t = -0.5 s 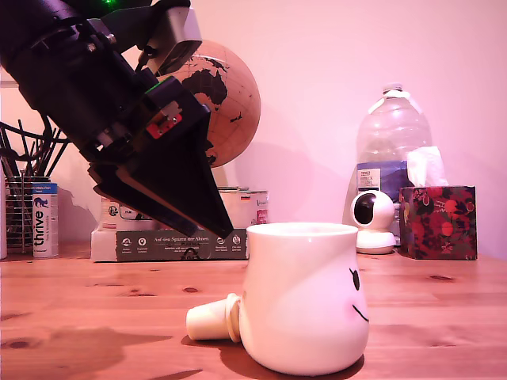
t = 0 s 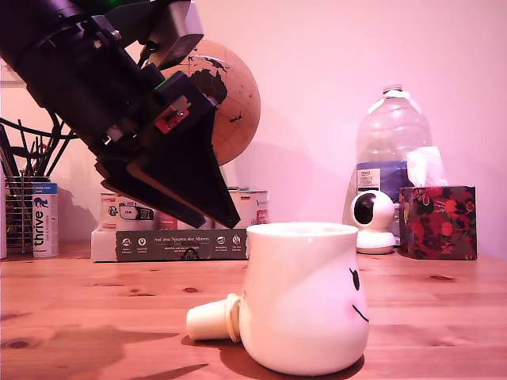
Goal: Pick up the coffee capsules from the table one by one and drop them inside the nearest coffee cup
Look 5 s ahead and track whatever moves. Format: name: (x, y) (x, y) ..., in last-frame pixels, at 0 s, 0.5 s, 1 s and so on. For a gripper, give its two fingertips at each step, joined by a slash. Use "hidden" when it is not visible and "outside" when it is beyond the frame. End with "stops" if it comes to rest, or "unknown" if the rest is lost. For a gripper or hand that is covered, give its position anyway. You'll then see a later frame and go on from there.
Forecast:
white coffee capsule: (215, 319) (215, 319) (215, 319) (215, 319) (215, 319) (215, 319) (215, 320) (215, 324) (218, 311) (209, 266) (196, 215)
white smiley face cup: (303, 298) (303, 298) (303, 298) (303, 298) (303, 298) (303, 298) (303, 298) (303, 298) (314, 299) stops
gripper: (201, 225)/(234, 222) (189, 222)/(212, 234) (163, 227)/(166, 254) (160, 255)/(155, 286) (200, 272)/(198, 302) (219, 300)/(217, 331) (229, 321)/(228, 348) (216, 334)/(215, 352) (227, 305)/(228, 318) (191, 262)/(190, 273) (164, 194)/(165, 199)

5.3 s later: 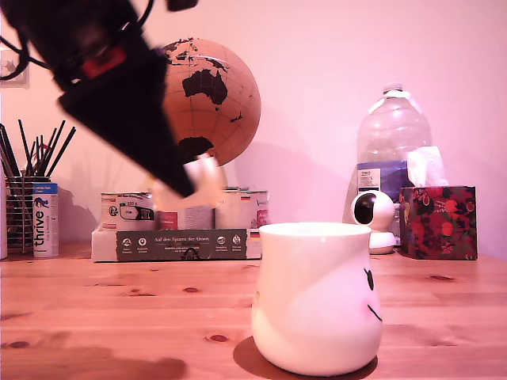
white coffee capsule: (189, 184) (219, 168) (267, 172) (299, 183) (303, 203) (305, 215) hidden hidden hidden hidden hidden
gripper: (182, 190)/(185, 192) (214, 175)/(223, 173) (262, 175)/(274, 172) (302, 185)/(316, 182) (302, 219)/(316, 219) (297, 221)/(313, 220) (294, 221)/(326, 221) (323, 154)/(333, 150) (226, 84)/(227, 84) (107, 125)/(107, 125) (12, 104)/(13, 103)

